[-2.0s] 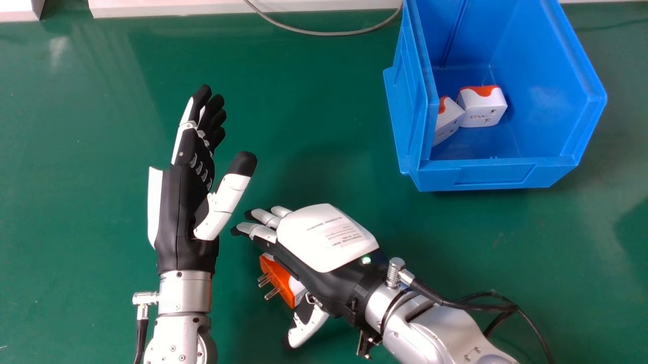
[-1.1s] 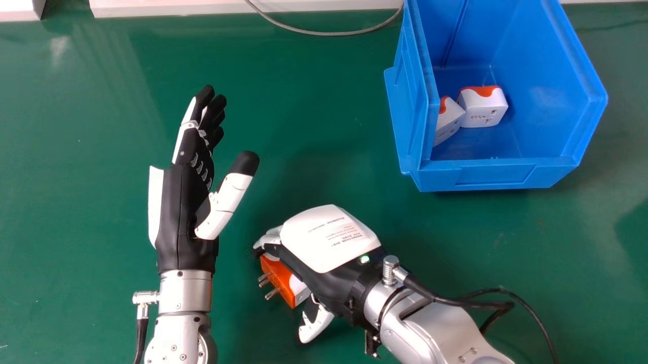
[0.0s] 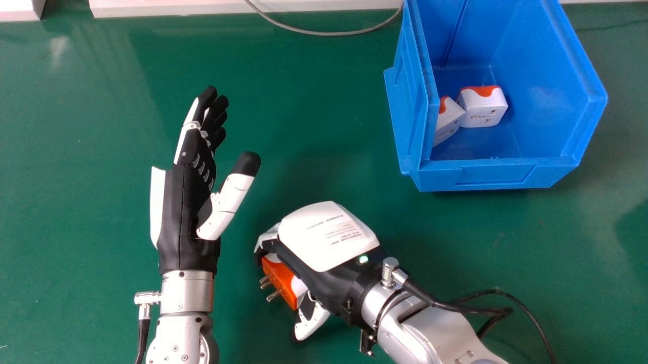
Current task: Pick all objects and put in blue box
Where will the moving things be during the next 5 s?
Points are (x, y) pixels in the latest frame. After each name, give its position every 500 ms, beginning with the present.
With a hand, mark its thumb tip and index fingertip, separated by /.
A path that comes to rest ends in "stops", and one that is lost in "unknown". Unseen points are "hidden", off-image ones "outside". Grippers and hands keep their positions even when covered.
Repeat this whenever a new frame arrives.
orange and white plug adapter: (289, 278) (292, 282) (296, 287) (302, 294) (297, 290) (297, 274) (297, 271) (297, 268) stops
right robot hand: (296, 338)/(259, 262) (285, 328)/(258, 262) (276, 319)/(257, 260) (273, 316)/(253, 253) (268, 309)/(250, 248) (271, 289)/(260, 232) (276, 284)/(266, 237) (281, 279)/(273, 241) (288, 297)/(269, 221) (296, 320)/(262, 195) (304, 328)/(263, 183)

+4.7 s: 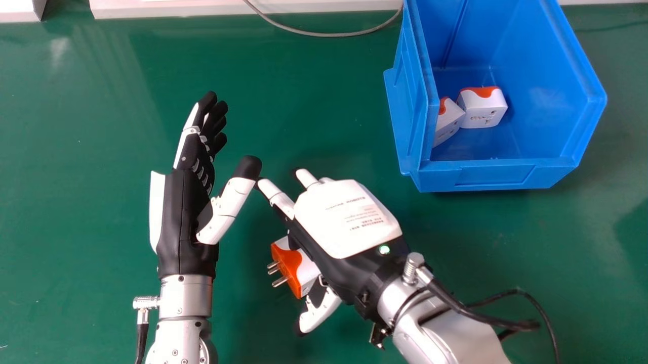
orange and white plug adapter: (297, 265) (297, 262) (297, 259) (297, 259) (297, 259) (296, 259) (295, 258) (294, 258) (292, 255) (292, 255) (319, 217)
right robot hand: (299, 330)/(259, 184) (308, 327)/(265, 182) (315, 323)/(269, 181) (312, 311)/(262, 187) (309, 300)/(255, 192) (308, 293)/(252, 198) (308, 294)/(255, 206) (308, 294)/(258, 214) (302, 290)/(268, 229) (302, 291)/(269, 229) (316, 255)/(304, 186)

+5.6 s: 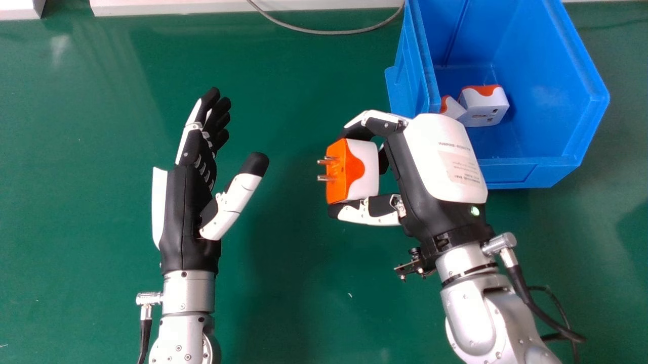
orange and white plug adapter: (351, 172) (366, 150) (384, 133) (418, 118) (447, 110) (470, 105) (511, 97) (516, 67) (496, 76) (485, 103) (485, 114)
right robot hand: (332, 211)/(346, 135) (339, 189)/(362, 113) (352, 169)/(383, 95) (378, 148)/(421, 78) (402, 136)/(452, 69) (424, 131)/(479, 65) (464, 120)/(523, 58) (473, 95)/(523, 28) (469, 108)/(498, 39) (463, 135)/(479, 69) (463, 146)/(476, 80)

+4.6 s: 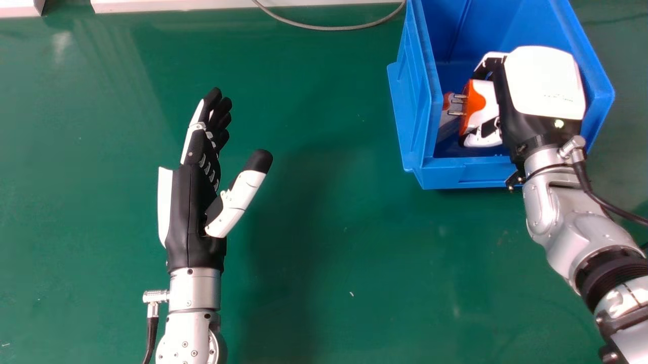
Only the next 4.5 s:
orange and white plug adapter: (483, 109) (485, 115) (486, 121) (492, 134) (488, 136) (480, 135) (477, 136) stops
blue plastic box: (499, 87) (499, 87) (499, 87) (500, 87) (495, 88) (487, 90) stops
right robot hand: (462, 142)/(476, 76) (464, 147)/(476, 81) (472, 151)/(479, 77) (462, 141)/(492, 29) (435, 130)/(511, 16) (400, 121)/(530, 24) (425, 118)/(512, 45) (429, 122)/(491, 63) (419, 130)/(472, 72) (410, 134)/(460, 77)

